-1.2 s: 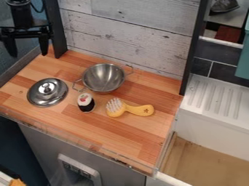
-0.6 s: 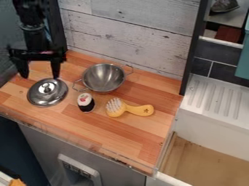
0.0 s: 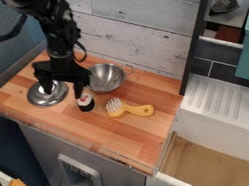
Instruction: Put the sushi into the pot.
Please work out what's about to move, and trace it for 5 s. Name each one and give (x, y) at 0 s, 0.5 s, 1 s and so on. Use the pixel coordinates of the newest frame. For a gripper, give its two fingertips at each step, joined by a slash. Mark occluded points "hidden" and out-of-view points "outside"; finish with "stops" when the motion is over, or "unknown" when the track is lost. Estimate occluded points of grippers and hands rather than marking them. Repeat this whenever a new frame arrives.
sushi roll: (86, 103) (86, 102) (85, 101) (85, 100) (83, 100) (82, 88) (81, 75) (95, 76) (104, 78) (104, 80) (105, 80)
black robot gripper: (48, 94)/(77, 98) (60, 104)/(88, 110) (65, 105)/(91, 111) (70, 106)/(95, 113) (75, 107)/(91, 110) (74, 95)/(90, 97) (73, 82)/(89, 85) (87, 83)/(102, 86) (94, 83)/(112, 87) (90, 81)/(116, 86) (92, 73)/(116, 79)

